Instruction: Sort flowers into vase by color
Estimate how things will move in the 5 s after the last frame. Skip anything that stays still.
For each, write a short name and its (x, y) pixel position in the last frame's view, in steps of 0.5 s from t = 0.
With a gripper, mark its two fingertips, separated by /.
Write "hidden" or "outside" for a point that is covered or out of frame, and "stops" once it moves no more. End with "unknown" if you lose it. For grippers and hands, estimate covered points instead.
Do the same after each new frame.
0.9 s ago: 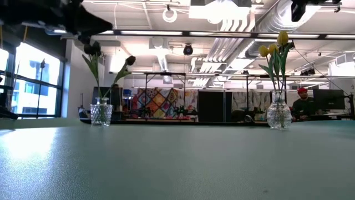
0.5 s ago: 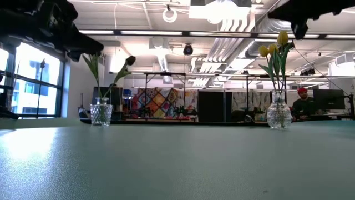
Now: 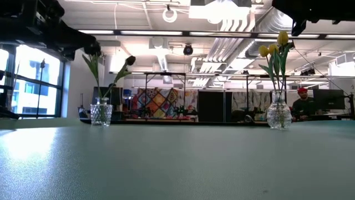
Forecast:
robot's left gripper: (96, 42)/(96, 42) (91, 47)/(91, 47) (92, 51)/(92, 51) (92, 51)/(92, 51) (93, 51)/(93, 51) (94, 60)/(94, 60) (95, 63)/(95, 63) (100, 58)/(100, 58) (98, 54)/(98, 54) stops
robot's right gripper: (272, 3)/(272, 3) (276, 23)/(276, 23) (276, 30)/(276, 30) (279, 32)/(279, 32) (278, 43)/(278, 43) (279, 45)/(279, 45) (280, 51)/(280, 51) stops

